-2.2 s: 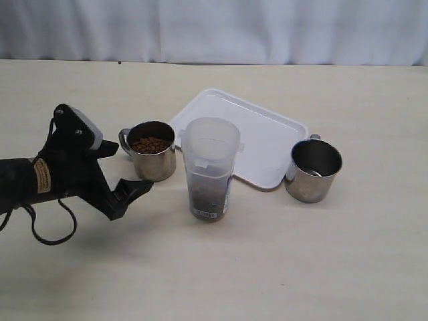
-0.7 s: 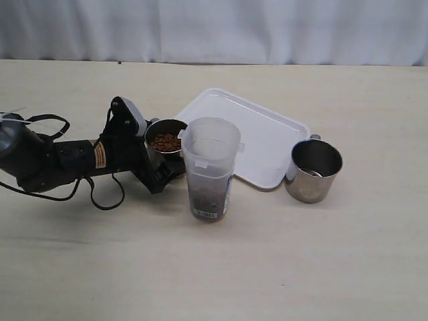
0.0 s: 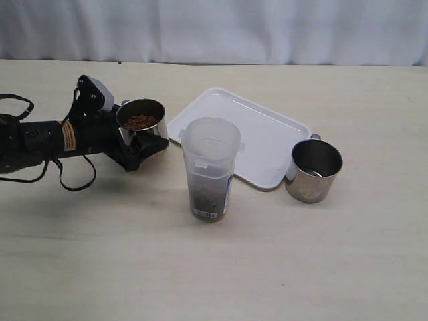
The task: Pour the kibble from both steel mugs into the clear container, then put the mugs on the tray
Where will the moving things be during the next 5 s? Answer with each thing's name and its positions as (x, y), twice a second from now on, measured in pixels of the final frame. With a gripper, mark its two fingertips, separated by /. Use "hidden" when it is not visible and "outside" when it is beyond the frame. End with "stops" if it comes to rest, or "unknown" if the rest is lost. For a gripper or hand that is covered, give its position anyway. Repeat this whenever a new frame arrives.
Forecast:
steel mug: (142, 129) (138, 103) (134, 76) (161, 87) (167, 82) (172, 84) (177, 85) (179, 83) (181, 81) (183, 77) (186, 70)
robot's left gripper: (150, 120)/(167, 140) (98, 84)/(124, 104) (120, 60)/(152, 96) (147, 63)/(174, 103) (162, 59)/(177, 105) (180, 62)/(185, 107) (187, 58)/(183, 103) (190, 59)/(181, 103) (194, 52)/(183, 96) (198, 52)/(181, 93) (206, 45)/(185, 84)

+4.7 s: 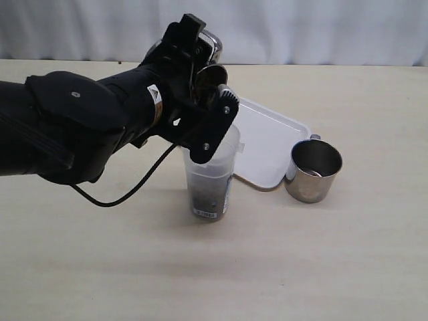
steel mug: (184, 76) (187, 68) (189, 65) (195, 65) (201, 76) (203, 75) (201, 81) (201, 76) (192, 48) (180, 35) (193, 73)
robot's left gripper: (201, 52)/(182, 91) (208, 46)/(184, 84) (211, 49)/(181, 81) (223, 48)/(190, 79) (228, 62)/(191, 88) (231, 54)/(189, 82) (227, 75)/(186, 97) (223, 67)/(183, 93) (204, 28)/(200, 83) (161, 25)/(186, 49) (192, 68)/(213, 83)

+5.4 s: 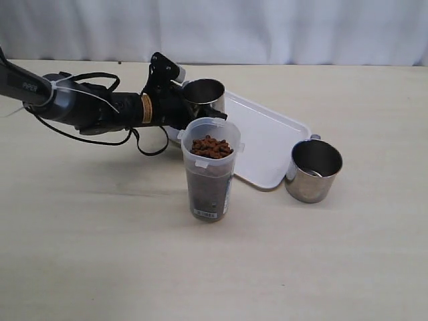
steel mug: (203, 104) (209, 106) (216, 109) stops
robot's left gripper: (207, 100)/(225, 116) (214, 108)/(233, 125) (214, 96)/(235, 114) (209, 48)/(233, 66) (45, 17)/(45, 17) outside outside outside outside outside outside

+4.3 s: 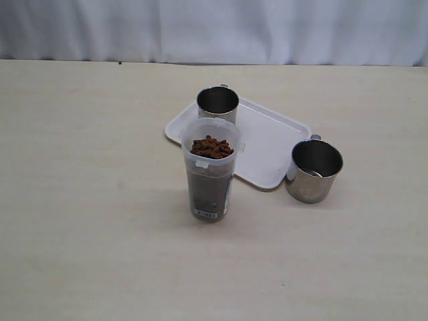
robot's right gripper: outside outside outside outside outside outside outside outside (409, 165)/outside (303, 180)/(341, 165) (294, 176)/(329, 163)

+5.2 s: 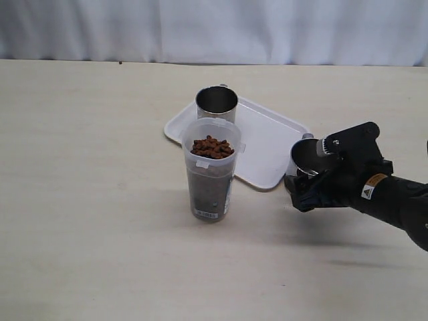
steel mug: (312, 169) (312, 161) (298, 111) (281, 130) (273, 128) stops
robot's right gripper: (293, 179)/(328, 166) (300, 174)/(331, 164) (285, 119)/(316, 107) (268, 138)/(296, 126) (291, 118)/(328, 106) (376, 168)/(380, 167) (421, 152)/(426, 150) outside outside outside outside

